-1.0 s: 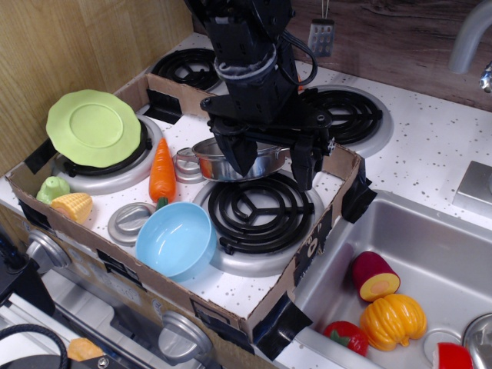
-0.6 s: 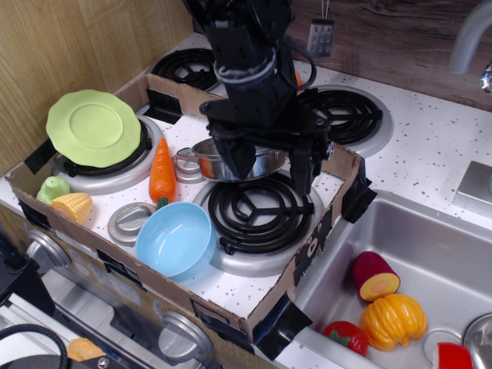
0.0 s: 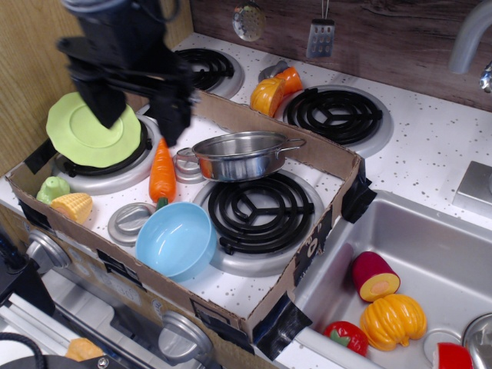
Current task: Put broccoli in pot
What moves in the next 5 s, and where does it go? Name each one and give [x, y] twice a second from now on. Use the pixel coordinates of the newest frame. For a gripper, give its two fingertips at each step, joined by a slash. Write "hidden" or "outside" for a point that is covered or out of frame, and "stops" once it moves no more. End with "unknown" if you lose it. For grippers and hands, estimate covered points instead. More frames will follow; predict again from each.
light green toy broccoli: [53, 190] [53, 190] [53, 190] [53, 190] [53, 190] [52, 191] [53, 190] [58, 174] [85, 102] [153, 74] [225, 78]
yellow toy corn piece: [72, 208] [72, 208] [72, 208] [72, 208] [72, 208] [72, 208] [88, 211] [91, 209] [94, 207] stops
black robot gripper: [108, 127]/[171, 145] [59, 133]/[111, 150] [36, 165]/[83, 178] [26, 183]/[73, 198] [23, 181]/[65, 195] [28, 184]/[60, 195] [40, 181]/[51, 186] [46, 163]/[58, 168] [71, 86]/[88, 93] [136, 59]/[156, 64] [208, 66]/[228, 68]

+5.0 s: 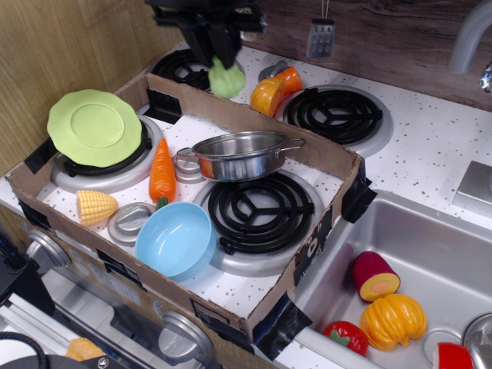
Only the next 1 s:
light green toy broccoli: [225, 78] [226, 106] [227, 134]
black robot gripper: [208, 66]/[228, 68] [206, 67]/[237, 76] [204, 67]/[247, 83]

